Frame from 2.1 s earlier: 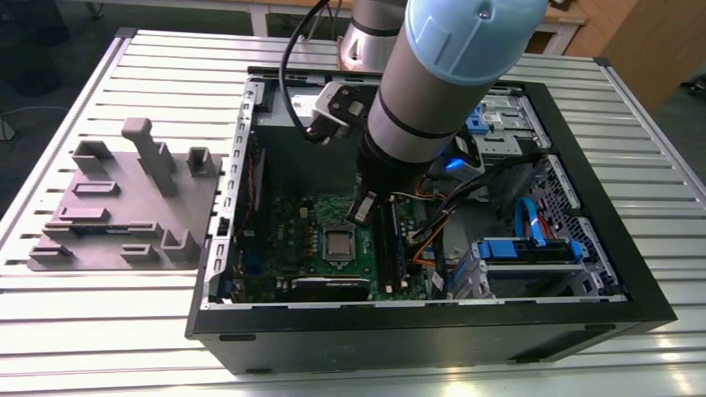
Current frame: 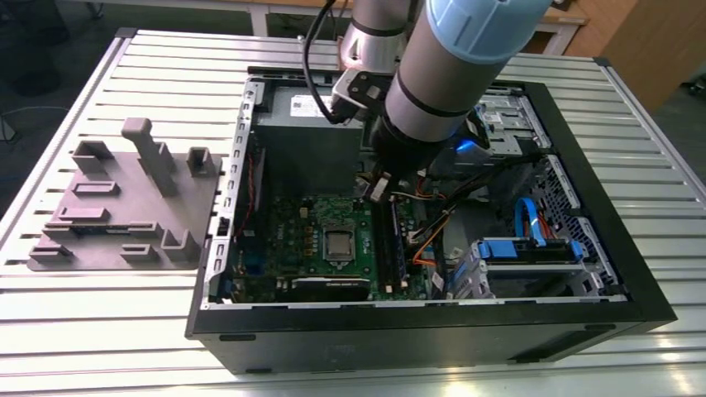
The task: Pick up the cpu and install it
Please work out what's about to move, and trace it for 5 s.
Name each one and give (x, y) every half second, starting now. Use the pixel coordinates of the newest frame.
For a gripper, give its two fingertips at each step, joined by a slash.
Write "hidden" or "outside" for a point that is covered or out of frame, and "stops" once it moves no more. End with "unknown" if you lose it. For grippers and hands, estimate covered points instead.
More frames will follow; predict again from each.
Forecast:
gripper: (379, 195)/(379, 195) (376, 193)/(376, 194) (373, 194)/(373, 194) (374, 199)/(374, 200) (372, 201)/(372, 202) (372, 204)/(372, 204) stops

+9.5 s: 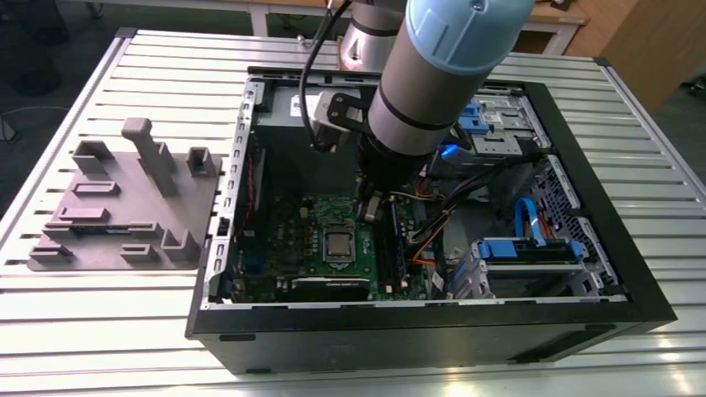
gripper: (366, 212)/(366, 212) (366, 213)/(366, 213) (366, 215)/(366, 215) (367, 216)/(367, 216) (366, 218)/(366, 218) (366, 221)/(366, 221) (365, 223)/(365, 224) (365, 227)/(365, 227) (365, 232)/(365, 232) (365, 237)/(365, 237) (365, 243)/(365, 243)

